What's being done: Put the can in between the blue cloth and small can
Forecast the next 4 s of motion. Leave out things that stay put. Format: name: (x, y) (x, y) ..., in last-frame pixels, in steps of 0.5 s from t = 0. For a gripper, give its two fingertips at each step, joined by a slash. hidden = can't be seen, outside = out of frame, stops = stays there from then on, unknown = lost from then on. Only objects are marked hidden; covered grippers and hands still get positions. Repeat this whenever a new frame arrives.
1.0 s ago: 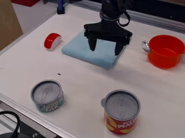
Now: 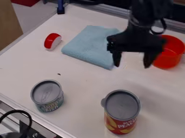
red sliced peaches can: (121, 112) (121, 112) (121, 112) (118, 107) (115, 100) (109, 89) (100, 77) (87, 70) (75, 66)
black robot gripper: (117, 67)/(147, 68) (116, 99)/(152, 104) (105, 127)/(141, 136) (102, 127)/(136, 129) (102, 122)/(133, 117) (100, 108)/(128, 102) (92, 93)/(118, 87) (79, 83)/(104, 76) (66, 77)/(90, 69)

